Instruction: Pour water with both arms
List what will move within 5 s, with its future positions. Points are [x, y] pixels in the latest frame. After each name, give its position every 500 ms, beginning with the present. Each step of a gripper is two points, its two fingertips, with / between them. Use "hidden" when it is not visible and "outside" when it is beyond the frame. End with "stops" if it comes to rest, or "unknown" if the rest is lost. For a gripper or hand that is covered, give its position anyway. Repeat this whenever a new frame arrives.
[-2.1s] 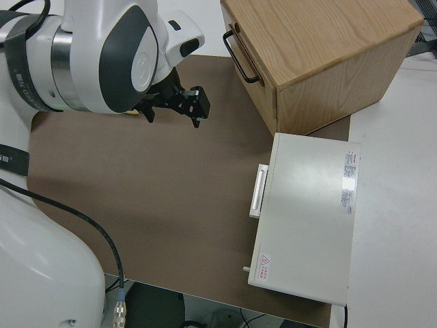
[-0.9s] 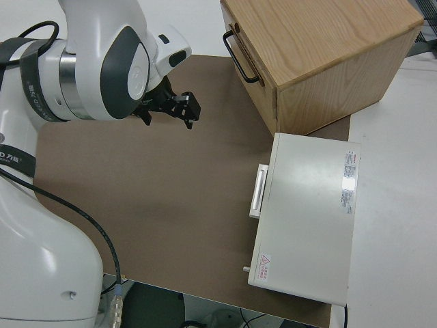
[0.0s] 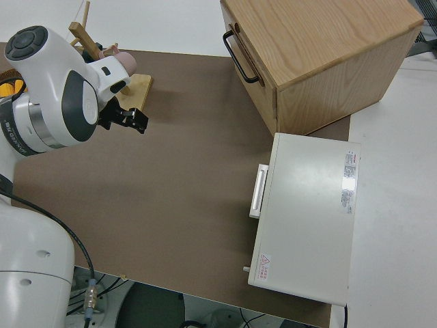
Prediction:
right gripper: [143, 133]/[108, 130] [140, 112]/[108, 111] [137, 92]/[109, 92] [136, 78]/[110, 80] [136, 76]/[111, 78] [133, 73]/[111, 75] [131, 70]/[111, 72] [129, 67]/[114, 70] [129, 65]/[117, 68] [130, 64]/[121, 67] [132, 63]/[124, 67]

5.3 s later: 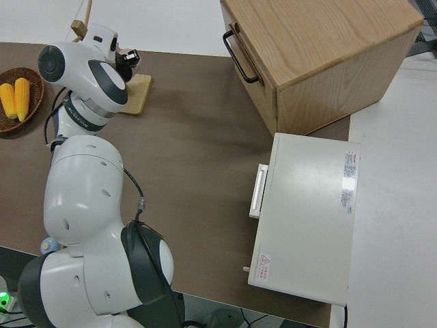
pink mug: [126, 64] [133, 58] [140, 53] [150, 50] [143, 70] [132, 97] [122, 123] [87, 143] [69, 146] [58, 146] [57, 146]
right gripper: [134, 62]/[126, 66] [140, 57]/[132, 60] [148, 52]/[140, 56] [158, 49]/[150, 53] [152, 70]/[144, 73] [141, 98]/[133, 99] [130, 126]/[122, 125] [92, 150]/[85, 146] [75, 155]/[68, 152] [67, 153]/[58, 150] [68, 141]/[53, 137]

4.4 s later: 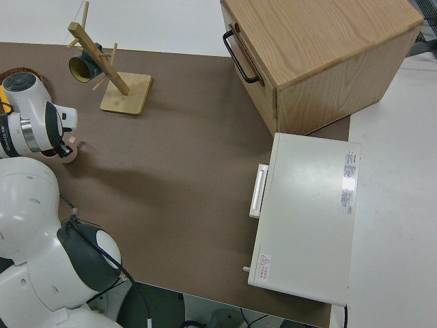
right gripper: [67, 156]/[59, 153] [68, 143]/[54, 139] [68, 131]/[48, 126] [109, 122]/[82, 117] [156, 114]/[123, 109] [202, 106]/[163, 102] [199, 110]/[158, 105] [192, 114]/[149, 110] [184, 118]/[141, 114] stops

